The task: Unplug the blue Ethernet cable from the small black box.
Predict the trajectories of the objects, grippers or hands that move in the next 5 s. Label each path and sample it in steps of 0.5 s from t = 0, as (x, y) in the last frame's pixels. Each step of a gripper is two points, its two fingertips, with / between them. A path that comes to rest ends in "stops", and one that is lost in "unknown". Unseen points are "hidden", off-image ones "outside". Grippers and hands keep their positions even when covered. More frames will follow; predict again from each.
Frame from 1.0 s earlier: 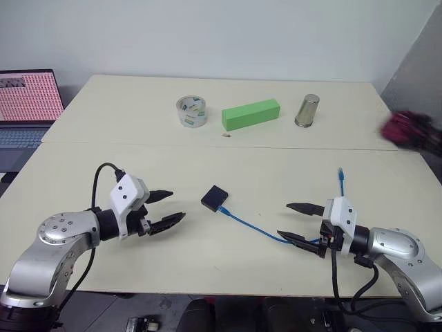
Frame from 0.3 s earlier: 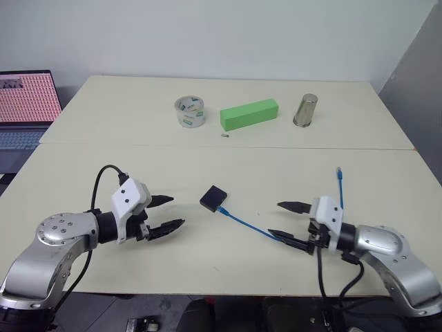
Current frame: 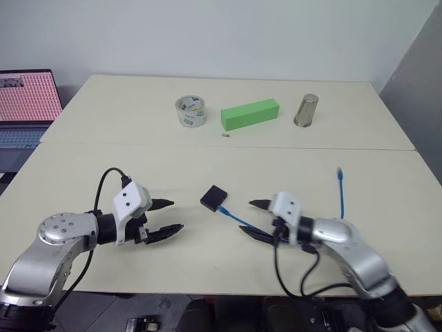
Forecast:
small black box: (214, 198) (214, 198) (217, 189) (209, 197) (209, 198) (210, 201) (216, 205) (219, 206) (219, 209) (212, 211) (204, 202)
blue Ethernet cable: (298, 219) (298, 219) (301, 215) (306, 211) (307, 211) (309, 212) (311, 215) (312, 215) (313, 216) (316, 219) (325, 205)
left gripper: (175, 203)/(184, 225) (175, 201)/(185, 225) (182, 196)/(192, 216) (209, 190)/(213, 205) (211, 193)/(214, 205) (213, 197)/(215, 205) (219, 200)/(220, 208) (222, 201)/(223, 209) (222, 204)/(223, 212) (215, 205)/(217, 215) (208, 197)/(209, 205)
right gripper: (249, 202)/(239, 226) (228, 204)/(221, 216) (230, 198)/(228, 202) (229, 199)/(229, 204) (229, 199)/(229, 207) (232, 199)/(233, 214) (238, 197)/(235, 215) (234, 204)/(231, 219) (234, 210)/(232, 219) (247, 210)/(245, 215) (266, 167)/(265, 170)

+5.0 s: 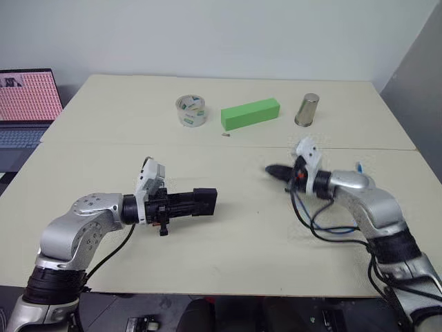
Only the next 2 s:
small black box: (204, 202) (188, 180) (171, 168) (163, 168) (155, 167)
blue Ethernet cable: (325, 205) (338, 202) stops
left gripper: (208, 197)/(209, 205) (190, 176)/(195, 184) (169, 168)/(180, 177) (158, 175)/(174, 185) (148, 181)/(168, 192)
right gripper: (266, 167)/(265, 170) (282, 149)/(269, 162) (274, 158)/(259, 181) (284, 167)/(269, 190) (294, 176)/(279, 199)

